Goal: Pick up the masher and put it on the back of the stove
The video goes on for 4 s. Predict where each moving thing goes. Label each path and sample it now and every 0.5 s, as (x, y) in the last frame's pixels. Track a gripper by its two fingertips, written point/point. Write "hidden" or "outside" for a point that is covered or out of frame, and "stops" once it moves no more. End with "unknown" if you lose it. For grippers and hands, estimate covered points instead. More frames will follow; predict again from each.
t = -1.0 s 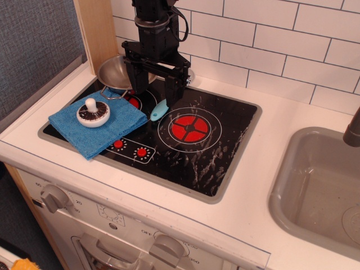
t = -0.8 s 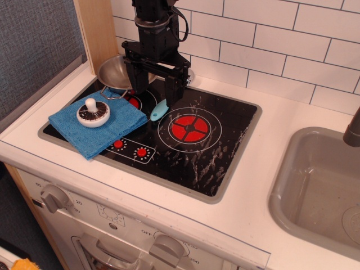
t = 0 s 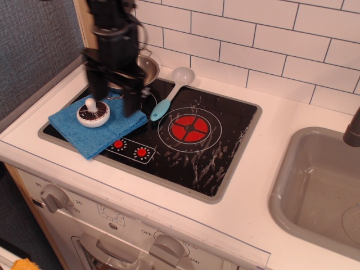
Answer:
white and brown mushroom-shaped masher: (93, 114) (93, 114) (93, 114) (96, 105) (119, 76) (194, 101) (217, 100) (220, 98) (221, 98)
black robot gripper: (99, 100)/(130, 115) (76, 106)/(107, 119) (71, 114)/(100, 125) (75, 104)/(104, 116) (100, 74)/(130, 88) (175, 98)/(201, 114) (198, 97)/(222, 113) (197, 94)/(224, 111) (187, 79)/(219, 96)

